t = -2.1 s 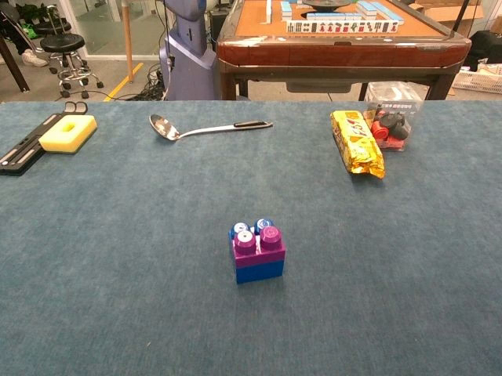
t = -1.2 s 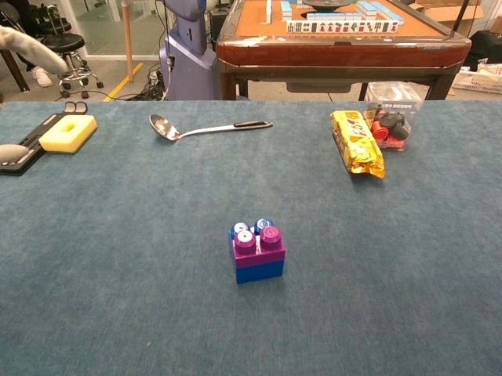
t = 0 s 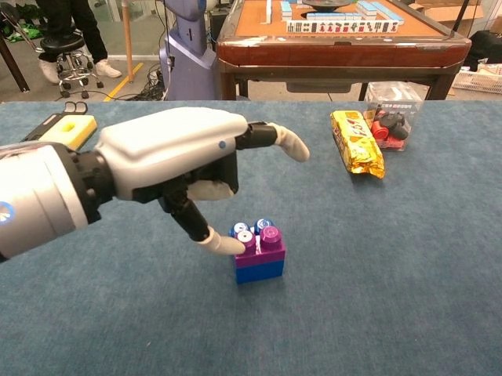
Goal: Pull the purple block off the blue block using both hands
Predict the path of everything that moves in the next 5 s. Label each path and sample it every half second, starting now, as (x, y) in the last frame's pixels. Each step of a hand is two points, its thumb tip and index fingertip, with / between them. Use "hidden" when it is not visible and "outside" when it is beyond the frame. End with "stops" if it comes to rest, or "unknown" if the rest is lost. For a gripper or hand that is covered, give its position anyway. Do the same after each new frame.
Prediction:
blue toy block: (256, 253) (256, 253) (256, 253) (256, 253) (261, 254) (271, 257) (276, 257) (276, 257) (278, 256) (285, 251) (285, 251)
purple toy block: (259, 247) (259, 247) (259, 247) (259, 247) (267, 248) (284, 246) (292, 245) (292, 245) (293, 243) (298, 236) (299, 236)
left robot hand: (242, 249)/(304, 157) (265, 262)/(333, 179) (239, 269)/(308, 199) (227, 268)/(294, 203) (244, 269)/(311, 204) (279, 273)/(347, 202) (302, 271)/(370, 198) (296, 275)/(364, 203) (304, 272)/(369, 201) (314, 262)/(372, 186) (293, 264)/(346, 186)

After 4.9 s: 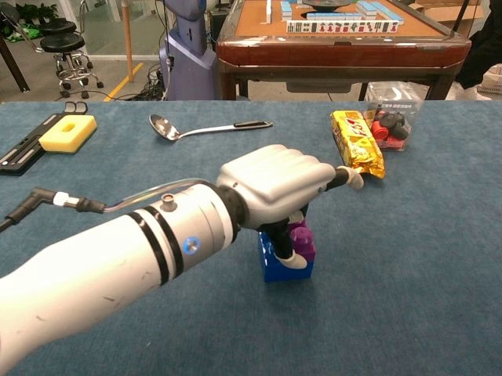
blue toy block: (285, 251) (285, 251) (286, 251) (289, 251) (289, 251) (289, 251) (289, 252) (289, 252) (289, 255) (295, 250) (297, 238)
purple toy block: (299, 236) (299, 236) (299, 236) (301, 237) (301, 237) (301, 237) (302, 238) (302, 238) (302, 240) (314, 237) (324, 232)
left robot hand: (304, 265)/(358, 186) (252, 263)/(296, 183) (247, 278)/(284, 204) (271, 281)/(296, 214) (275, 277)/(283, 221) (298, 265)/(280, 223) (291, 275)/(281, 224) (278, 279)/(278, 222) (279, 283)/(277, 225) (288, 274)/(280, 220) (295, 258)/(285, 209)

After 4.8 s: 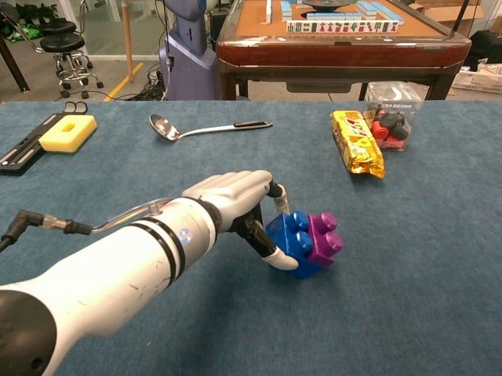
blue toy block: (297, 244) (297, 230) (294, 196) (301, 163) (299, 147) (296, 145) (295, 147) stops
purple toy block: (324, 238) (325, 224) (323, 185) (330, 151) (325, 133) (321, 131) (321, 133) (322, 134) (319, 133) (315, 131) (311, 129)
left robot hand: (295, 265)/(285, 215) (296, 251)/(285, 201) (295, 213)/(280, 166) (302, 178)/(281, 134) (300, 159)/(276, 121) (296, 157)/(272, 120) (295, 159)/(272, 121) (295, 160)/(273, 121) (293, 163)/(272, 121) (291, 168)/(272, 120) (292, 172)/(276, 118)
right robot hand: outside outside (500, 110)/(486, 56) (428, 112)/(389, 59) (370, 128)/(332, 77) (349, 144)/(314, 94) (338, 154)/(307, 106) (328, 160)/(302, 112) (322, 160)/(300, 114) (319, 159)/(297, 114) (316, 157)/(295, 113)

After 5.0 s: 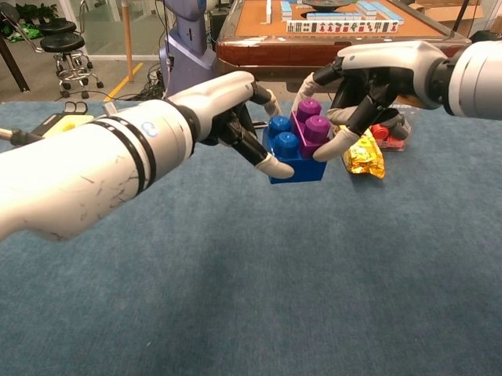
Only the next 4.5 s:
blue toy block: (294, 150) (297, 153) (298, 154) (285, 180) (260, 206) (245, 218) (262, 218) (282, 219) stops
purple toy block: (311, 128) (303, 124) (305, 114) (321, 121) (338, 149) (345, 187) (331, 201) (311, 197) stops
left robot hand: (292, 172)/(276, 118) (294, 178)/(279, 124) (293, 182)/(278, 125) (275, 203)/(270, 150) (247, 224)/(250, 174) (217, 235)/(227, 177) (185, 222)/(199, 151) (129, 190)/(139, 110) outside outside
right robot hand: (315, 157)/(295, 112) (311, 146)/(296, 97) (312, 139)/(299, 89) (329, 146)/(312, 98) (348, 173)/(327, 128) (363, 205)/(333, 155) (390, 203)/(347, 135) (464, 168)/(410, 81) outside outside

